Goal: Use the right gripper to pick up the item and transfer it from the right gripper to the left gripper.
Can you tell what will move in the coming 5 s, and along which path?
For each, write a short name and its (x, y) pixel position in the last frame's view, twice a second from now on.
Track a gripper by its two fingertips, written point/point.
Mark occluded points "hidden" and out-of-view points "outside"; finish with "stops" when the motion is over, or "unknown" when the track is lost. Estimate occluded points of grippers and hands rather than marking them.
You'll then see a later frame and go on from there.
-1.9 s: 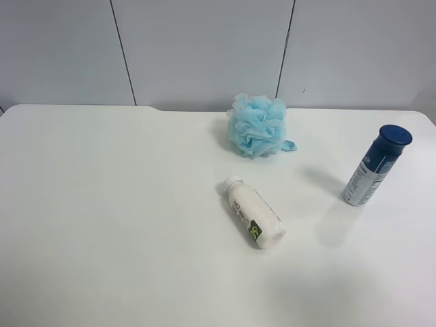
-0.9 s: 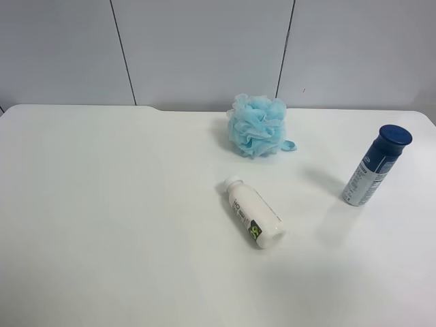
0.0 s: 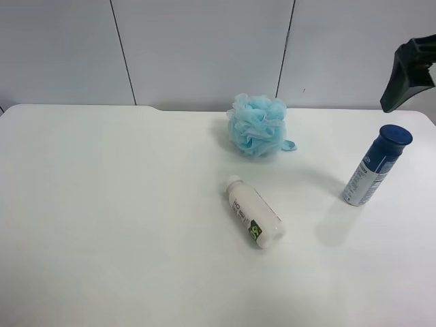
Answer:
blue and white bottle: (376, 166) (376, 166) (376, 166) (376, 166) (377, 161) (381, 136) (330, 127) (272, 124) (239, 123) (184, 133) (172, 129)
left gripper: outside outside outside outside outside outside outside outside outside (44, 238)/(14, 166) (106, 221)/(81, 148)
right gripper: (385, 112)/(435, 112) (371, 135)/(432, 135) (358, 151)/(418, 151) (358, 157)/(404, 157) (364, 152)/(402, 151) (371, 127)/(409, 126) (319, 117)/(359, 114) (266, 106)/(306, 109) (232, 105)/(273, 109) (174, 117)/(218, 116) (160, 113)/(204, 114)

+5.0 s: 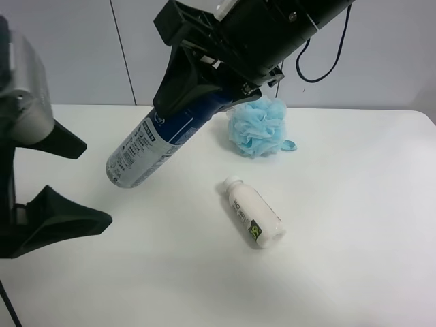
blue and white bottle: (171, 129) (157, 129) (146, 129) (144, 133) (143, 138) stops
left gripper: (111, 219)/(87, 146) (145, 206)/(120, 138) (149, 198)/(125, 133) (143, 181)/(124, 143) (140, 188)/(122, 149) stops
right gripper: (159, 113)/(203, 114) (147, 110)/(192, 115) (137, 108)/(182, 115) (136, 108)/(181, 115) (105, 88)/(186, 104) (108, 107)/(192, 126) (195, 127)/(260, 116) (333, 150)/(393, 140) (405, 269)/(433, 269) outside outside

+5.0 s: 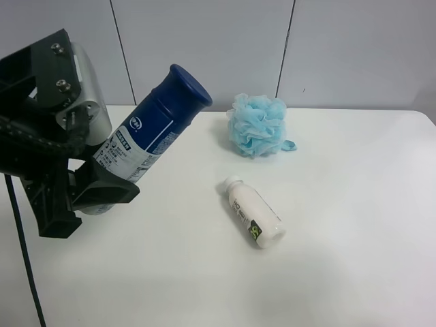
blue and white bottle: (142, 139) (136, 137) (103, 129) (56, 140) (66, 165) (78, 181) (82, 190) stops
left gripper: (139, 190)/(122, 150) (135, 187)/(114, 150) (112, 173)/(83, 150) (71, 172)/(42, 158) (79, 190)/(52, 179) (89, 202)/(63, 193) (101, 201)/(58, 196) (95, 187)/(44, 183) (43, 186)/(11, 181) outside outside

